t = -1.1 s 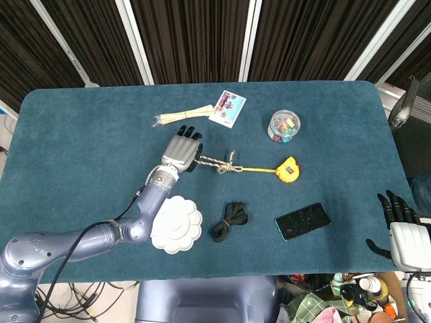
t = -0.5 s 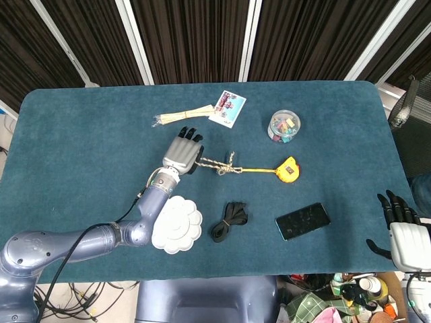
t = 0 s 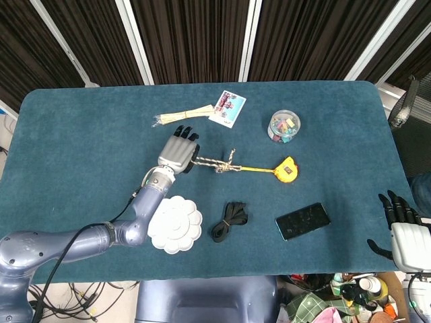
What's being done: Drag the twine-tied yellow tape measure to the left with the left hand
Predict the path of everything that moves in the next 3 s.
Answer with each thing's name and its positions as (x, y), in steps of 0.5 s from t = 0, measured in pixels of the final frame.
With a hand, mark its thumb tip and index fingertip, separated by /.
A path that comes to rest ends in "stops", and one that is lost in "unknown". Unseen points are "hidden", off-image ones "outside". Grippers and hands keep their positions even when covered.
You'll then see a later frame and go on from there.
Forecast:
yellow tape measure: (285, 170) (261, 170) (230, 171) (187, 172) (160, 173) (154, 174) (154, 174)
knotted twine: (221, 164) (197, 159) (162, 162) (117, 163) (91, 166) (108, 167) (135, 168)
left robot hand: (193, 162)/(195, 158) (169, 155)/(170, 152) (132, 158)/(134, 154) (84, 161)/(85, 157) (61, 162)/(62, 158) (90, 164)/(98, 148) (126, 173)/(141, 137)

